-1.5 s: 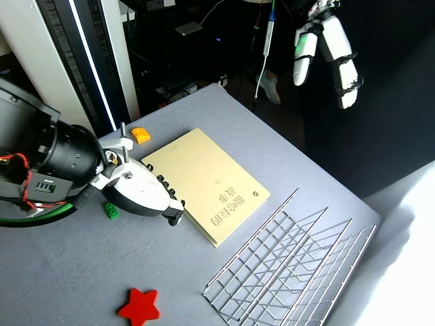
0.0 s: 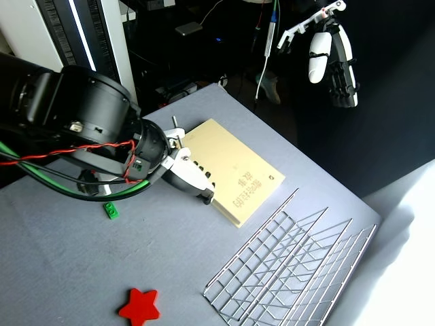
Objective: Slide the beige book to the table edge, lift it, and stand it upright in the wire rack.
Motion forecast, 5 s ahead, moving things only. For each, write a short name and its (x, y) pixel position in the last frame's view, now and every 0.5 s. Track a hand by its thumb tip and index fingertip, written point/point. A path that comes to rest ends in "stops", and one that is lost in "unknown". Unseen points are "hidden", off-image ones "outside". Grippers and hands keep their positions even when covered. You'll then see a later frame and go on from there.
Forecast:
beige book: (224, 170) (233, 162) (239, 157) (245, 151) (252, 145) (258, 139) (260, 137) (264, 133) (266, 130) stops
left robot hand: (178, 156)/(193, 170) (193, 147)/(207, 162) (200, 141)/(213, 155) (207, 135)/(218, 149) (213, 129)/(222, 144) (219, 124)/(226, 139) (220, 122)/(226, 137) (224, 118)/(230, 132) (225, 118)/(231, 131) (217, 127)/(230, 143) (210, 136)/(228, 154)
right robot hand: (314, 81)/(352, 105) (309, 88)/(332, 111) (308, 95)/(330, 113) (309, 94)/(328, 112) (309, 94)/(326, 110) (310, 93)/(325, 108) (310, 95)/(311, 109) (318, 106)/(315, 119) (314, 112)/(313, 124) (310, 116)/(308, 127) (305, 120)/(304, 131)

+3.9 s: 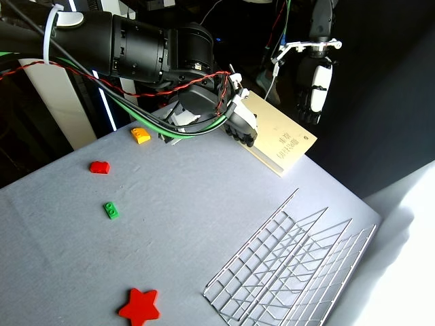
beige book: (266, 130) (266, 130) (266, 130) (266, 130) (266, 130) (266, 130) (265, 131) (262, 130) (258, 127) (260, 124) (279, 120)
left robot hand: (226, 116)/(232, 129) (219, 125)/(230, 141) (211, 134)/(228, 152) (196, 143)/(218, 161) (170, 151)/(194, 168) (145, 165)/(175, 192) (129, 176)/(163, 221) (116, 183)/(154, 244) (119, 180)/(157, 241) stops
right robot hand: (315, 111)/(314, 124) (311, 115)/(309, 127) (306, 120)/(305, 130) (300, 123)/(300, 132) (292, 126)/(296, 132) (281, 127)/(291, 130) (278, 127)/(289, 130) (275, 126)/(287, 129) (270, 123)/(286, 127) (271, 120)/(291, 125) (284, 114)/(313, 119)

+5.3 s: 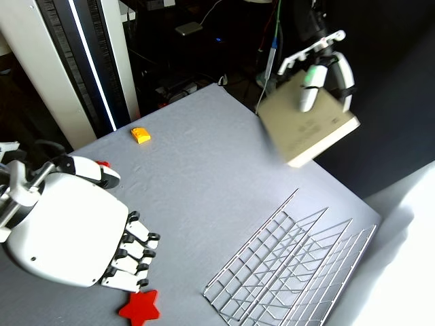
beige book: (307, 117) (317, 120) (329, 109) (339, 98) (361, 75) (361, 62) (360, 65) (351, 86) (339, 108) (330, 130) (323, 148)
left robot hand: (119, 181)/(158, 242) (120, 187)/(163, 242) (125, 190)/(168, 248) (124, 195)/(168, 255) (120, 199)/(164, 259) (118, 203)/(164, 262) (116, 206)/(161, 269) (116, 207)/(160, 273) (121, 206)/(161, 277) (124, 209)/(160, 283) (123, 213)/(157, 290)
right robot hand: (305, 110)/(342, 115) (311, 108)/(349, 108) (320, 94)/(358, 91) (323, 86)/(366, 88) (342, 72)/(388, 65) (353, 52)/(393, 40) (357, 49)/(396, 38) (343, 76)/(382, 69) (331, 101)/(369, 96) (322, 124)/(358, 121) (315, 142)/(351, 141)

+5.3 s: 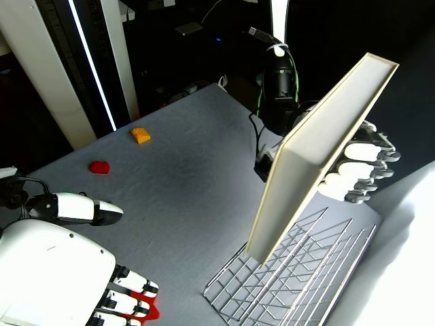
beige book: (318, 157) (309, 171) (297, 186) (287, 197) (296, 198) (297, 198) (296, 204) (294, 214) (290, 213) (292, 215) (295, 219)
left robot hand: (123, 213)/(158, 291) (122, 214)/(157, 291) (122, 215)/(156, 291) (122, 215)/(156, 293) (122, 216)/(157, 293) (123, 216)/(158, 293) (123, 216)/(158, 293) (122, 217)/(158, 294) (122, 213)/(160, 289) (123, 191)/(170, 256) (124, 168)/(178, 223)
right robot hand: (311, 151)/(345, 151) (302, 163)/(335, 166) (290, 175)/(323, 181) (277, 185)/(311, 193) (280, 187)/(315, 192) (282, 187)/(318, 191) (288, 176)/(343, 196) (307, 149)/(395, 193) (332, 121)/(426, 158) (329, 102)/(417, 128) (305, 98)/(393, 130)

